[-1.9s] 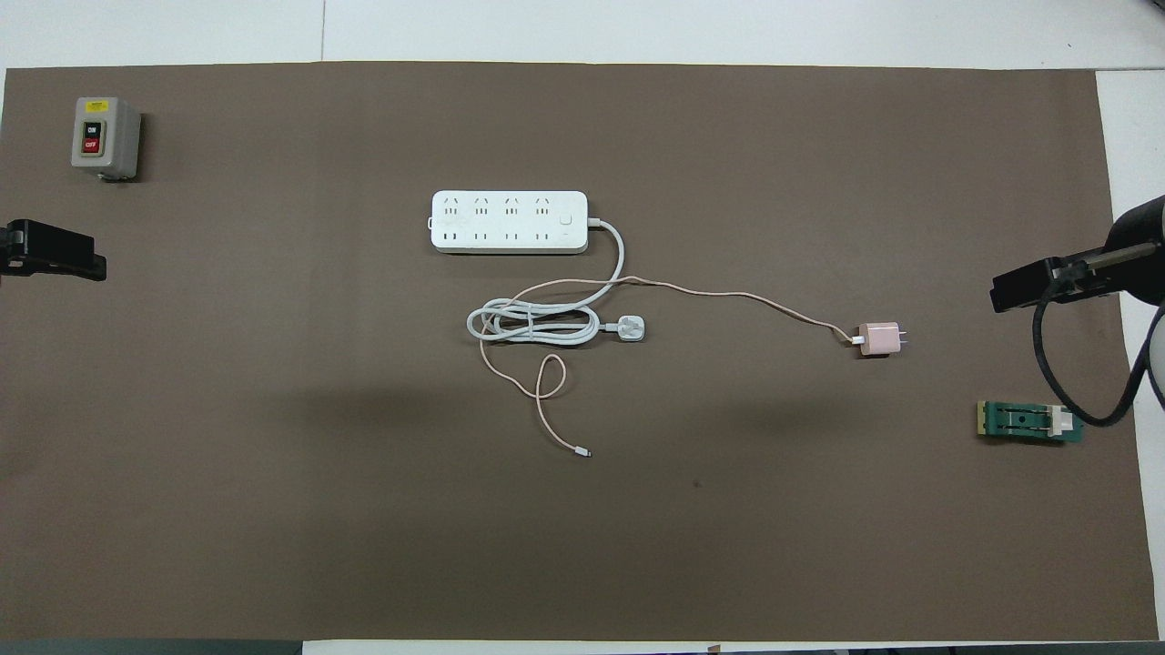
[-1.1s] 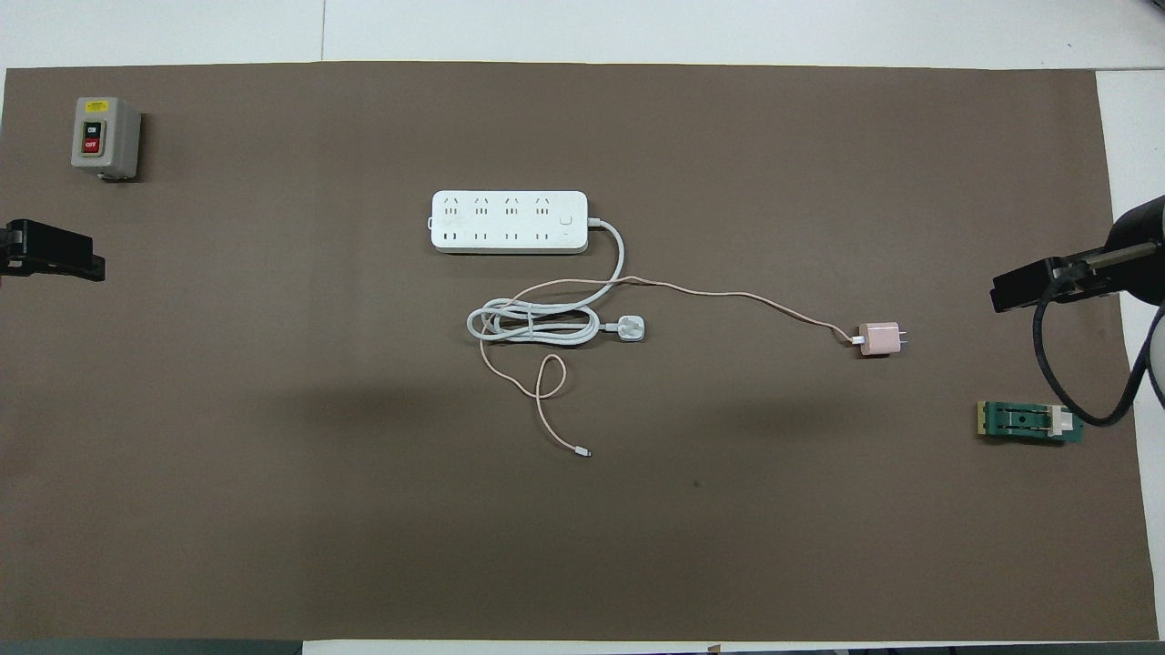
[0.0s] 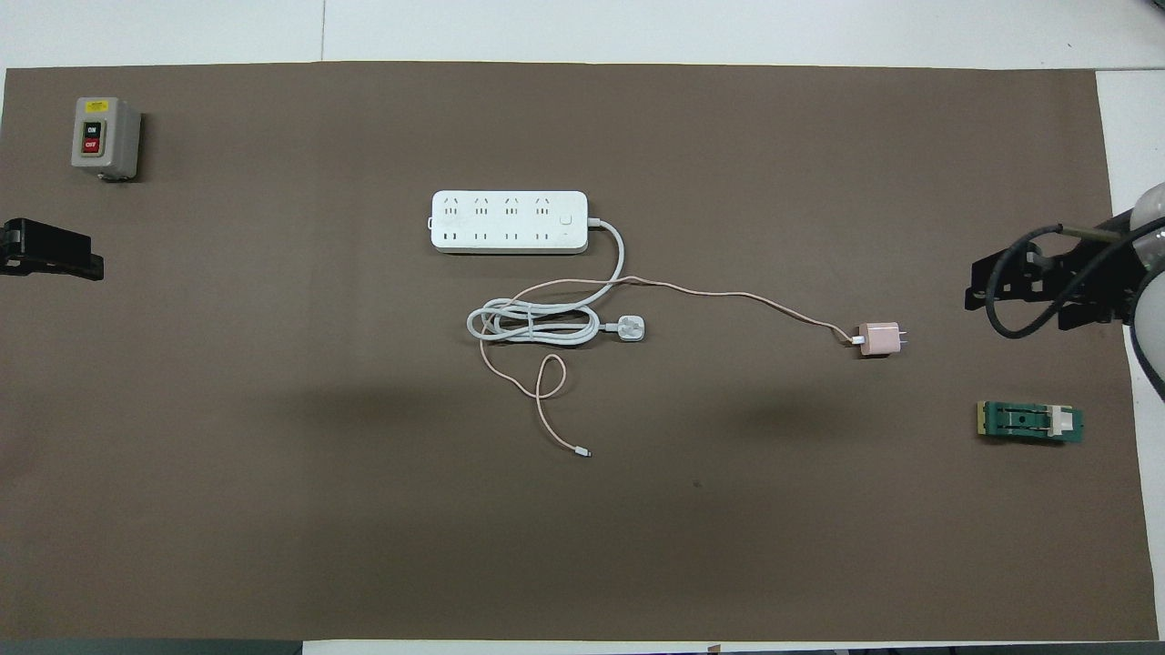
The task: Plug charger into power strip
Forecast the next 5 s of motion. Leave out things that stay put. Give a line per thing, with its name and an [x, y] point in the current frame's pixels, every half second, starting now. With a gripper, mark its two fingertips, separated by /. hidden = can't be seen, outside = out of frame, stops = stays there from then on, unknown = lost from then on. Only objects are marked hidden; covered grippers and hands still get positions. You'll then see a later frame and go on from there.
pink charger: [879, 338] [879, 338] [879, 338] [879, 338] [879, 338] [879, 338] [879, 338] [879, 338] [879, 337] [841, 323] [763, 276]
robot's left gripper: [89, 269]/outside [103, 268]/[4, 275] [148, 263]/[64, 269] [209, 258]/[142, 267] [218, 269]/[157, 278] [219, 261]/[160, 272] [236, 259]/[183, 273] [261, 253]/[220, 274] [250, 237]/[229, 270] [258, 253]/[246, 277] [261, 232]/[259, 258]
robot's right gripper: [1060, 320]/[972, 303] [943, 328]/[896, 267] [910, 352]/[885, 287] [918, 363]/[902, 299] [899, 371]/[884, 309] [884, 367]/[871, 306] [875, 362]/[864, 316] [876, 362]/[865, 317] [874, 356]/[866, 324] [837, 341]/[829, 309] [759, 296]/[750, 259]

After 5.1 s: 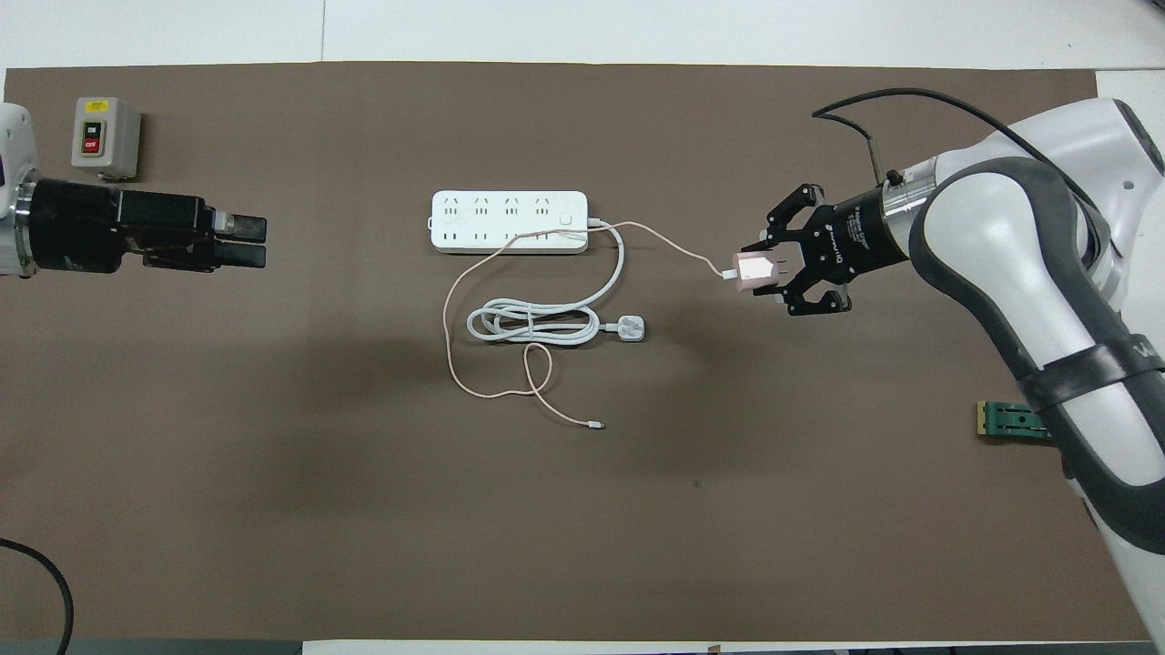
pink charger: [755, 271] [652, 264] [544, 272] [482, 292] [469, 295] [469, 294] [469, 291] [467, 288] [435, 265] [368, 220] [323, 185]
robot's left gripper: [262, 229]/[262, 254] [294, 242]/[303, 260] [346, 244]/[362, 269] [391, 260]/[408, 289] [436, 293]/[448, 320] [457, 291]/[471, 318] [476, 297]/[485, 317] [480, 297]/[484, 305] [472, 290]/[475, 298] [376, 229]/[373, 233] [325, 202]/[312, 202]
robot's right gripper: [751, 292]/[742, 255] [658, 281]/[651, 239] [538, 300]/[536, 256] [481, 318]/[481, 273] [469, 321]/[470, 276] [469, 321]/[470, 276] [469, 321]/[470, 276] [468, 316]/[469, 271] [466, 317]/[467, 264] [503, 313]/[508, 227] [639, 275]/[631, 186]

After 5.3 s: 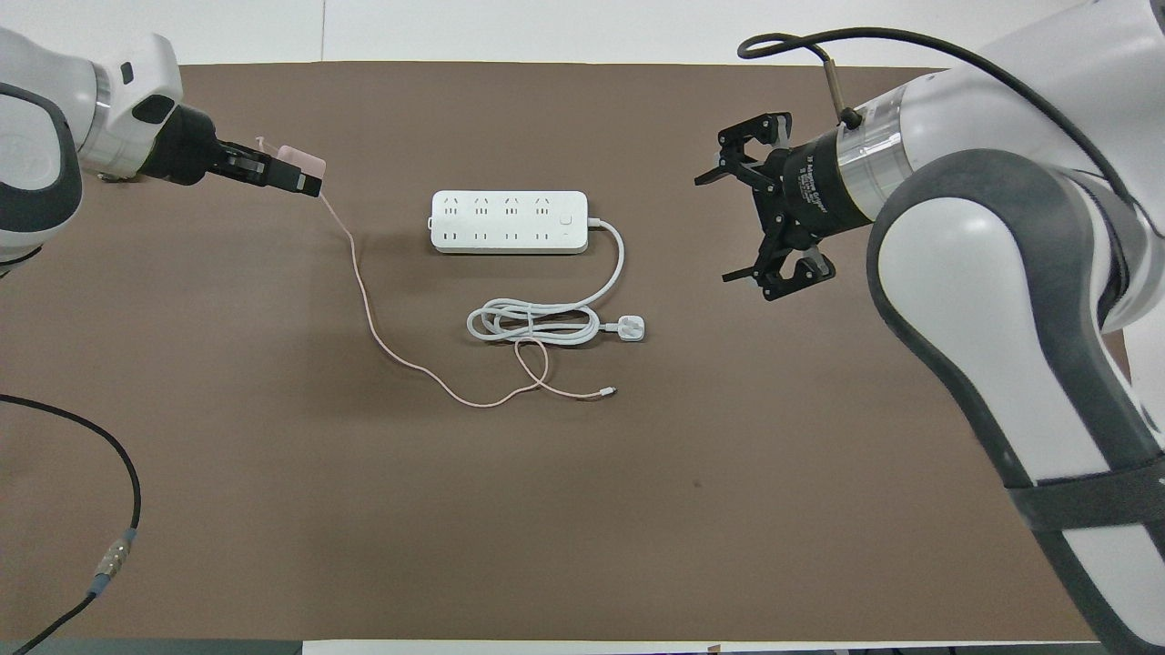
pink charger: [300, 167] [363, 156] [417, 177] [437, 202] hidden hidden hidden hidden hidden hidden hidden
robot's left gripper: [314, 187]/[299, 183] [364, 176]/[349, 159] [408, 195]/[400, 173] [435, 223]/[429, 202] [433, 234]/[428, 212] [433, 240]/[428, 218] [438, 243]/[432, 222] stops
robot's right gripper: [724, 273]/[701, 186] [851, 275]/[789, 214] [930, 247]/[845, 229] [1052, 260]/[956, 258] [1111, 318]/[1006, 328] [1112, 315]/[1009, 324] [1115, 305]/[1012, 313] [1108, 300]/[1006, 308] stops

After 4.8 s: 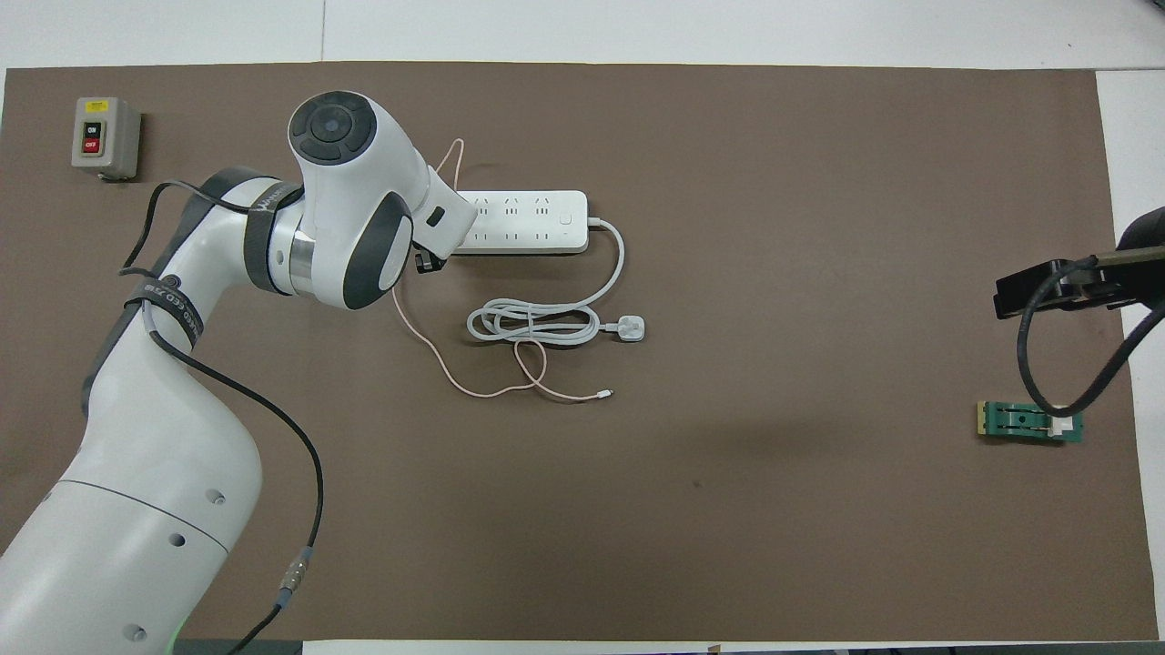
robot's left gripper: [441, 246]/[437, 225] [440, 245]/[437, 225] [440, 245]/[440, 224] [445, 252]/[443, 223] [418, 246]/[409, 183] [341, 253]/[308, 187] [210, 279]/[131, 245] [149, 257]/[56, 271] [110, 287]/[12, 305] [76, 326]/outside [54, 338]/outside

